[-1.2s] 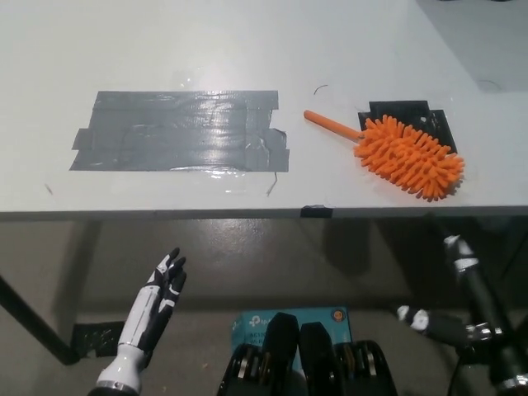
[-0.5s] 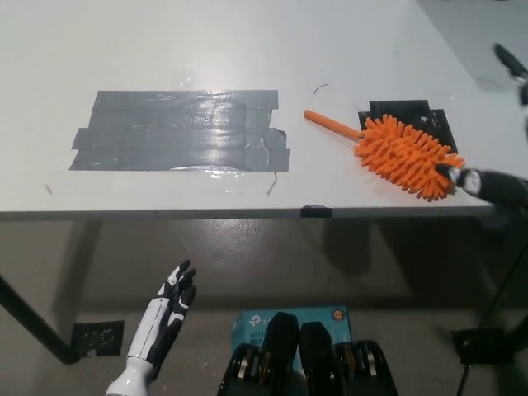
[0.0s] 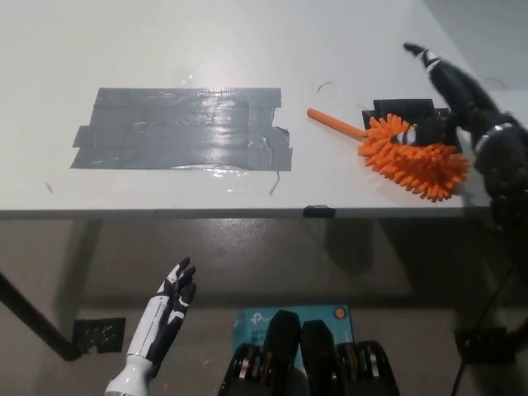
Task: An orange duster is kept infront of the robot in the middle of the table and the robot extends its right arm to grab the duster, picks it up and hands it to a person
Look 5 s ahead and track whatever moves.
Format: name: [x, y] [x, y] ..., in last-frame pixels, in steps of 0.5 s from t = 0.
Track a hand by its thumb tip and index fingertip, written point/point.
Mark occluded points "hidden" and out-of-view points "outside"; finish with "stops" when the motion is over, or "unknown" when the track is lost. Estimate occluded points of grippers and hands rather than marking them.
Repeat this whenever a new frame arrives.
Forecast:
orange duster: [403, 153] [397, 151] [395, 150] [398, 125] [406, 105] [400, 106] [362, 106] [334, 109] [330, 109] [334, 104] hidden
left robot hand: [193, 284]/[194, 267] [196, 279]/[196, 261] [196, 271]/[195, 253] [198, 265]/[195, 246] [197, 260]/[194, 242] [195, 259]/[193, 242] [194, 258]/[193, 241] [194, 253]/[193, 237] [193, 250]/[191, 233] stops
right robot hand: [392, 139]/[405, 45] [389, 178]/[415, 118] [387, 176]/[411, 117] [405, 153]/[419, 106] [413, 137]/[425, 100] [402, 123]/[418, 98] [368, 107]/[376, 94] [345, 109]/[342, 98] [343, 110]/[334, 96] [345, 104]/[333, 86] [346, 120]/[342, 96]
human hand: outside outside outside outside outside outside outside [318, 25]/[294, 26] [315, 34]/[294, 42] [312, 43]/[295, 57] outside

